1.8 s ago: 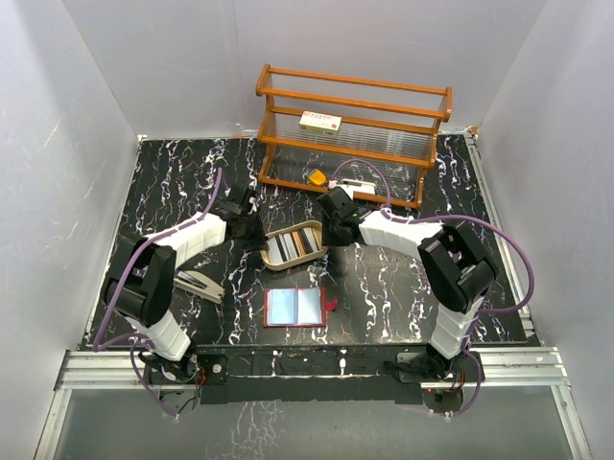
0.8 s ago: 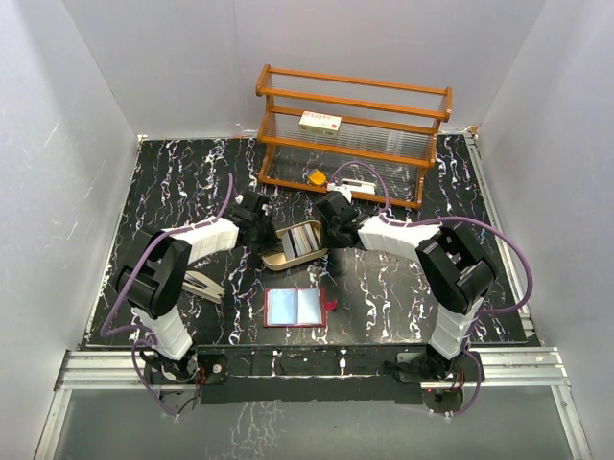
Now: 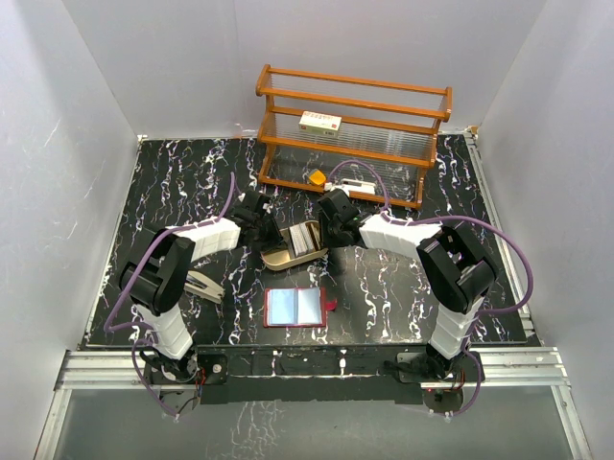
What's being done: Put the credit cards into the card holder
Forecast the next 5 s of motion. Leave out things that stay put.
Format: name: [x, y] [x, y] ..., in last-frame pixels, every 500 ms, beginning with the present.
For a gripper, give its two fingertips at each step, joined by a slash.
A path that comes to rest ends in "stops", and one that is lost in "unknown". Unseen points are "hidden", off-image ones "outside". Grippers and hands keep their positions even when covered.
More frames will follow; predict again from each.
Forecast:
grey card with black stripe: [296, 241] [300, 240] [303, 240] [304, 241] [304, 243] [303, 243] [301, 243] [302, 242] [303, 241] [306, 238] [311, 238]
robot's right gripper: [321, 243]/[328, 243] [323, 244]/[330, 243] [313, 227]/[324, 226] [298, 228]/[311, 228] [303, 235]/[309, 235] [301, 234]/[308, 233] [304, 233]/[308, 233] [306, 231]/[310, 230] [308, 228]/[310, 228] [306, 221]/[309, 221] [314, 229]/[316, 229]

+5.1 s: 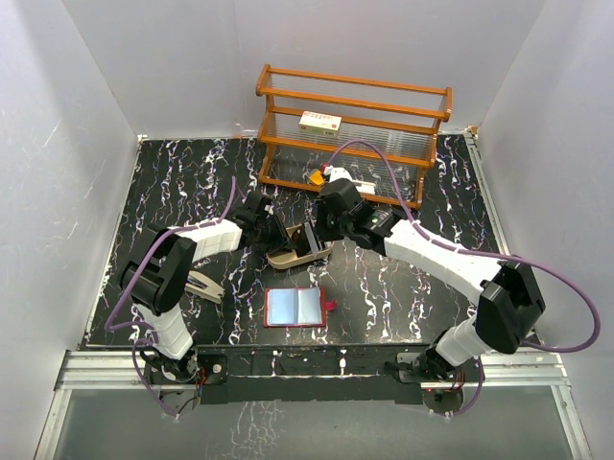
grey card with black stripe: [312, 238] [315, 253] [317, 271] [312, 289] [306, 299] [305, 303] [308, 306] [310, 309] [309, 310] stops
robot's left gripper: [290, 250]/[294, 248] [286, 252]/[292, 249] [283, 253]/[290, 249] [274, 249]/[285, 244] [262, 281]/[270, 278] [267, 304]/[271, 302] [271, 310]/[275, 309] stops
robot's right gripper: [315, 230]/[317, 230] [319, 243]/[321, 243] [321, 258]/[323, 258] [319, 285]/[321, 286] [310, 292]/[312, 293] [310, 293]/[312, 294] [312, 297]/[314, 297] [317, 301]/[319, 301] [314, 301]/[316, 301] stops

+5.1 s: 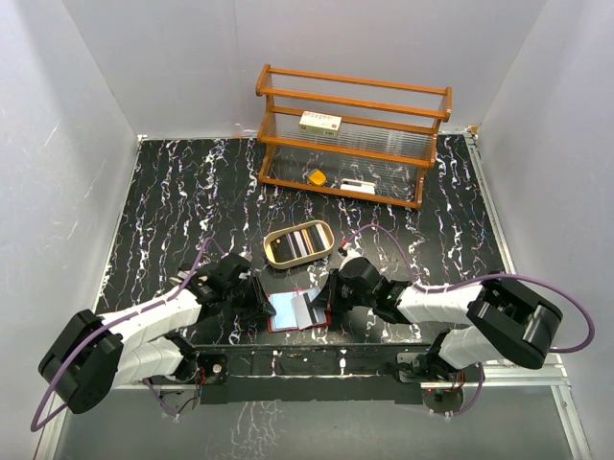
grey card with black stripe: [304, 310] [304, 309] [301, 309] [299, 308] [294, 309] [291, 310] [289, 310] [287, 310] stops
robot's left gripper: [269, 313]/[274, 311] [269, 314]/[274, 312] [270, 314]/[275, 312] [270, 314]/[275, 312] [273, 314]/[277, 312] [273, 314]/[277, 312] [273, 314]/[277, 312] [271, 314]/[278, 311] [258, 306]/[273, 300] [253, 307]/[268, 301] [260, 314]/[269, 310]
robot's right gripper: [312, 303]/[313, 304] [312, 302]/[314, 302] [308, 301]/[309, 301] [302, 301]/[309, 302] [298, 303]/[302, 304] [297, 305]/[303, 306] [295, 308]/[301, 309] [296, 304]/[304, 305] [286, 267]/[300, 266] [284, 245]/[303, 242] [283, 247]/[307, 241]

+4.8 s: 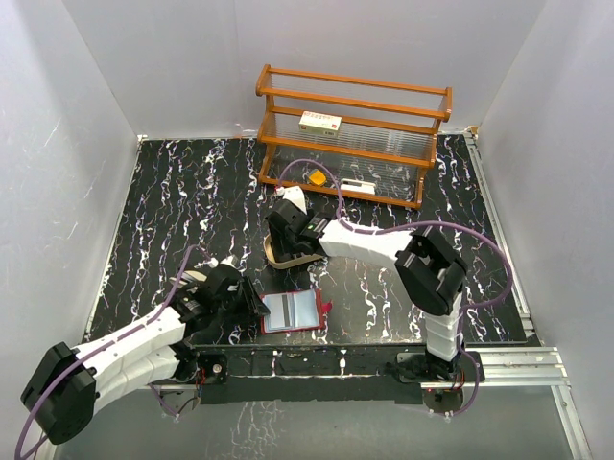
beige oval card tray: [298, 244] [298, 244] [298, 244] [298, 244] [299, 245] [299, 246] [300, 246] [306, 247] [311, 248] [313, 249] [316, 249]
robot's left gripper: [258, 315]/[267, 310] [261, 314]/[269, 310] [260, 315]/[268, 311] [259, 313]/[266, 310] [258, 272]/[267, 267] [258, 257]/[268, 251] [267, 258]/[272, 255] [273, 255]/[276, 253] [278, 256]/[281, 254] [281, 256]/[285, 253] [279, 251]/[283, 249]
robot's right gripper: [282, 246]/[305, 241] [284, 247]/[307, 241] [290, 242]/[305, 237] [296, 239]/[307, 236] [288, 237]/[318, 228] [298, 242]/[330, 236] [295, 242]/[326, 238] [284, 241]/[311, 238] [284, 243]/[307, 243] [290, 248]/[306, 248] [294, 248]/[308, 248]

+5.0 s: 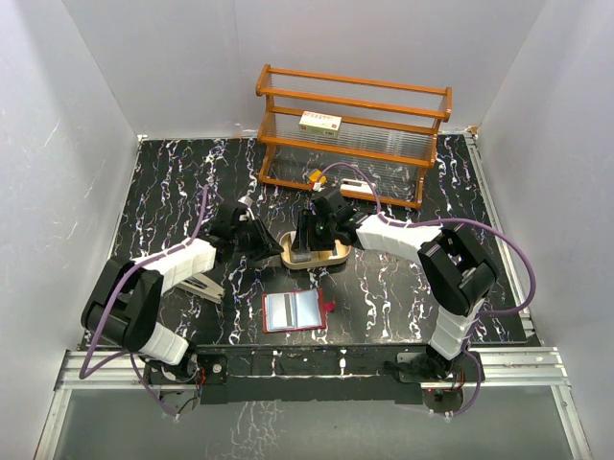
robot's left gripper: [278, 251]/[282, 249] [271, 257]/[273, 256] [280, 255]/[281, 254] [280, 256]/[282, 254] [280, 256]/[282, 255] [280, 256]/[282, 255] [278, 258]/[280, 257] [272, 249]/[282, 243] [273, 240]/[286, 234] [278, 241]/[289, 232] [288, 240]/[289, 235]
robot's right gripper: [294, 248]/[308, 248] [291, 249]/[309, 249] [286, 249]/[306, 249] [288, 250]/[307, 250] [290, 247]/[306, 247] [296, 245]/[306, 245] [306, 242]/[308, 242] [314, 236]/[316, 236] [316, 239]/[318, 239] [309, 243]/[311, 243] [302, 240]/[303, 240]

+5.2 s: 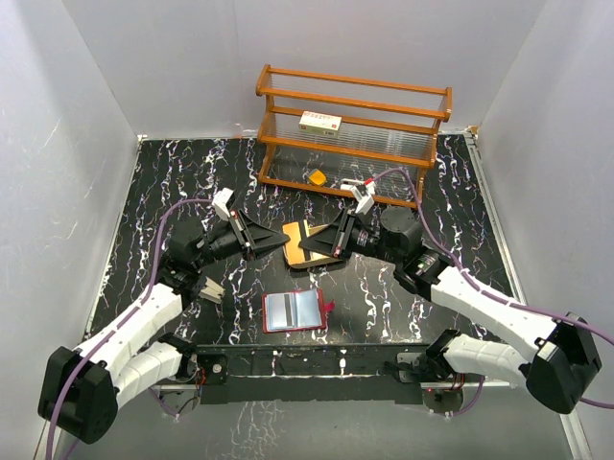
orange card with black stripe: [297, 241] [296, 252] [281, 279] [278, 308] [284, 308] [287, 312] [289, 319] [289, 313] [292, 311] stops
robot's left gripper: [288, 238]/[288, 236] [287, 246]/[287, 245] [274, 272]/[275, 271] [270, 301]/[271, 300] [277, 300]/[278, 300] [280, 307]/[281, 306] [282, 312]/[283, 311] [281, 307]/[282, 306] [284, 304]/[285, 304] [290, 303]/[291, 303] [285, 300]/[286, 300]
robot's right gripper: [300, 242]/[301, 242] [302, 248]/[308, 251] [325, 265]/[338, 269] [330, 289]/[340, 290] [314, 306]/[322, 305] [316, 302]/[322, 302] [321, 306]/[325, 306] stops

